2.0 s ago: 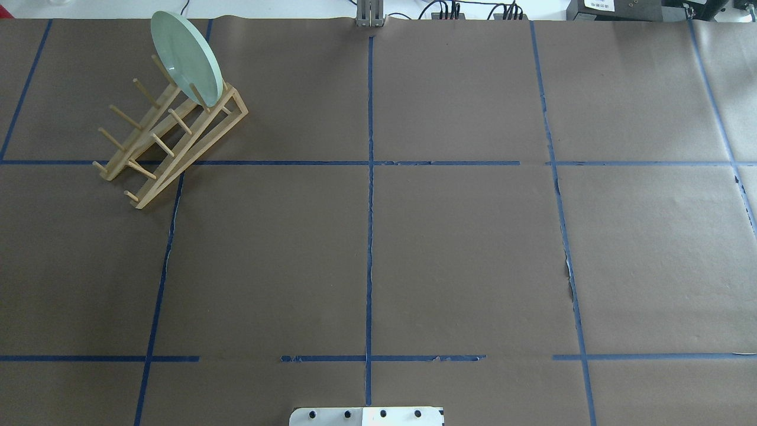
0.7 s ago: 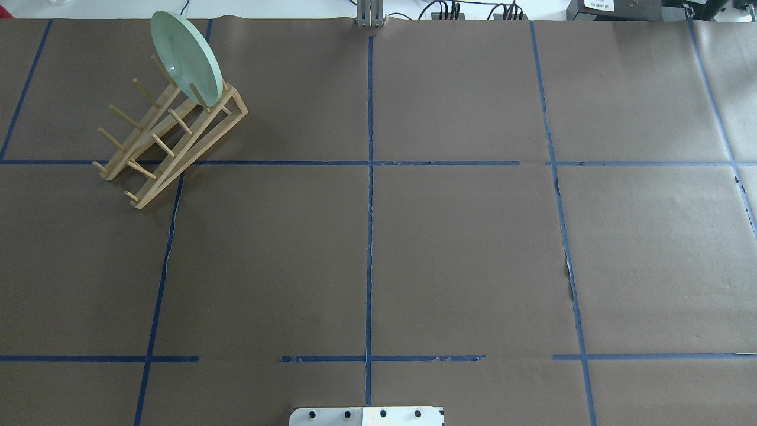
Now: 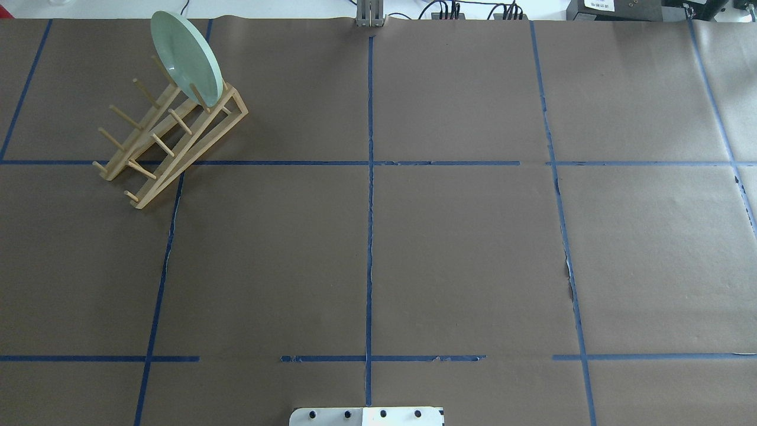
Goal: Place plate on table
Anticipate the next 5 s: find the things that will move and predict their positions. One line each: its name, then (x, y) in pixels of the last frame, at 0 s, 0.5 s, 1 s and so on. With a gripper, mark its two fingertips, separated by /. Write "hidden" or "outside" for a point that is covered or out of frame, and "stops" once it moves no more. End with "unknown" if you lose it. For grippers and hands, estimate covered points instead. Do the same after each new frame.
pale green plate: (187, 58) (187, 58) (187, 58) (187, 58) (187, 58) (187, 58) (187, 58) (187, 58) (187, 58) (182, 54) (168, 40)
robot's left gripper: outside (19, 24)/outside (97, 48)/(105, 0) (168, 68)/(181, 26) (188, 68)/(201, 30) (189, 60)/(200, 28) (184, 46)/(192, 24) (185, 41)/(193, 19) (187, 39)/(194, 21) (189, 29)/(190, 26) (166, 3)/(166, 2)

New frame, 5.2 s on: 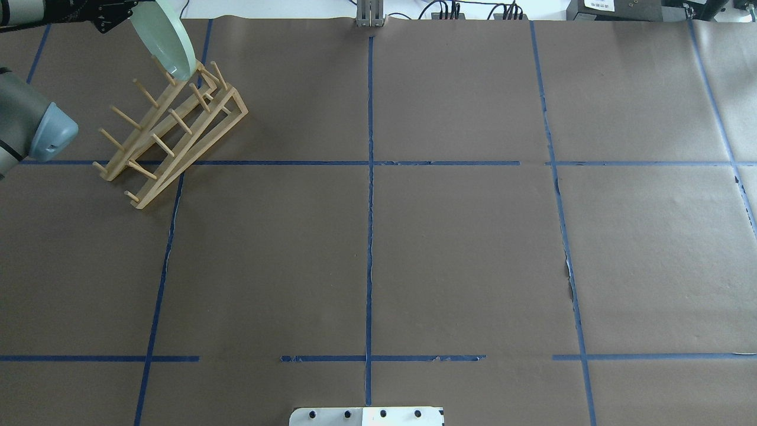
pale green plate: (160, 31) (151, 18) (144, 5) (164, 4) (228, 68) (270, 139) (280, 175) (277, 196) (274, 208) stops
robot's left gripper: outside outside outside outside (246, 9)/(247, 8) (319, 136)/(321, 136) (317, 190)/(318, 190) (305, 218)/(308, 220) (298, 210)/(332, 228) (287, 181)/(335, 202) (210, 91)/(261, 111)

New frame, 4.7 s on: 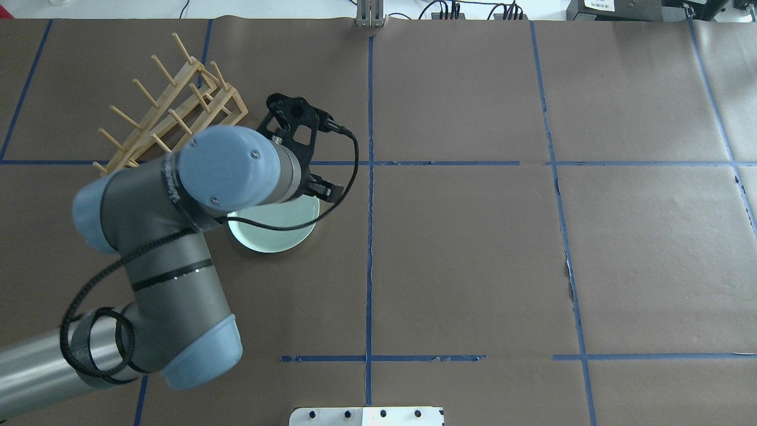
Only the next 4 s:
robot's left gripper: (270, 156)/(320, 174) (162, 65)/(213, 88) outside/(33, 79) outside outside outside outside stops

